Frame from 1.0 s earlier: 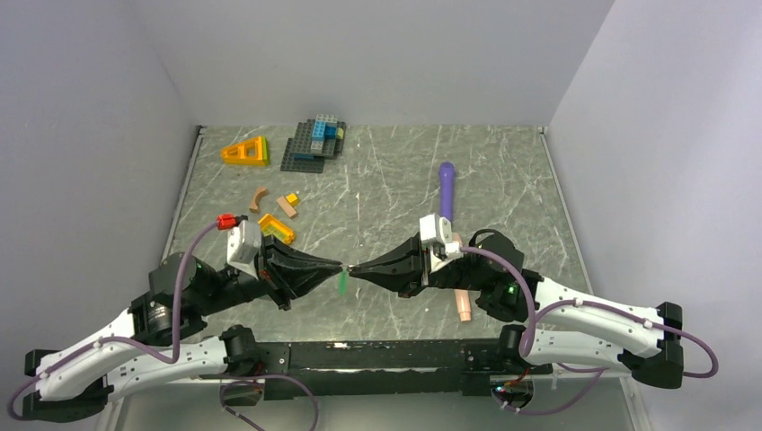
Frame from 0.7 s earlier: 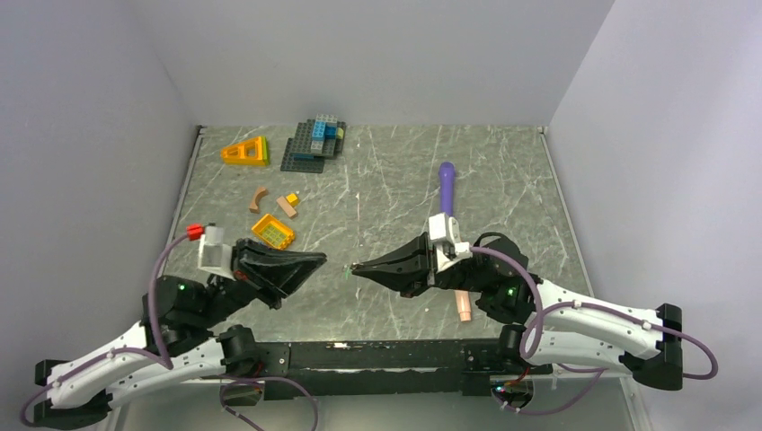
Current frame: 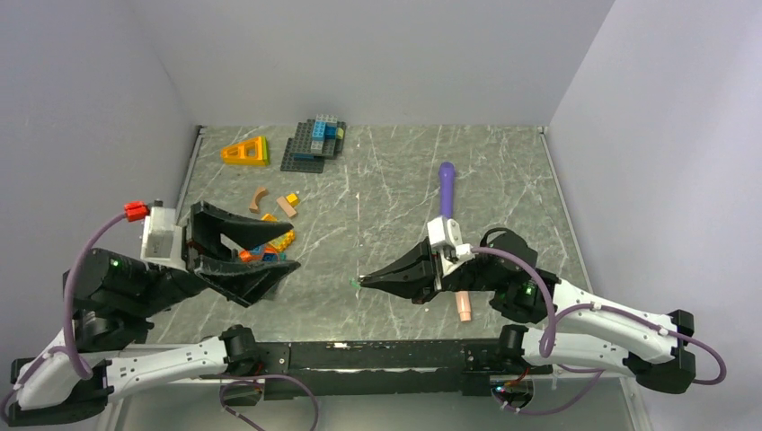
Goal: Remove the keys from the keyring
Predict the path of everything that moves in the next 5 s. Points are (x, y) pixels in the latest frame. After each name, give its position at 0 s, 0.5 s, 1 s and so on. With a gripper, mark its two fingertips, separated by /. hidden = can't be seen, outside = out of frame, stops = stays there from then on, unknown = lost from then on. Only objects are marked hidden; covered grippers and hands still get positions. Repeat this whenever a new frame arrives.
green key tag: (355, 283) (349, 294) (351, 294) (351, 295) (351, 296) (350, 288) (349, 267) (345, 243) (340, 250) stops
small metal key: (362, 279) (355, 287) (355, 287) (356, 286) (356, 285) (358, 284) (363, 278) (376, 251) hidden hidden hidden
robot's left gripper: (294, 227)/(300, 261) (339, 273)/(340, 309) (350, 281)/(350, 305) (355, 287)/(356, 294) (354, 290)/(354, 290) (348, 283)/(348, 283) (348, 258)/(348, 258) (350, 226)/(350, 226) (335, 233)/(345, 235) (316, 228)/(349, 234) (273, 243)/(309, 247)
robot's right gripper: (361, 280)/(361, 279) (354, 290)/(354, 289) (354, 290)/(354, 289) (355, 289)/(355, 288) (355, 288)/(355, 287) (358, 287)/(358, 286) (361, 280)/(361, 279) (374, 245)/(375, 245) (397, 237)/(397, 237) stops

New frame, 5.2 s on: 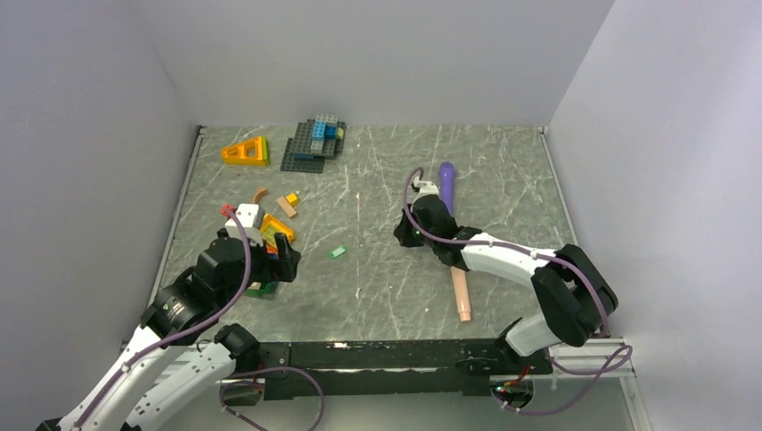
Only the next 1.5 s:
robot's right gripper: (396, 232)/(396, 232) (382, 223)/(412, 222) (400, 210)/(431, 205) (436, 221)/(467, 221)

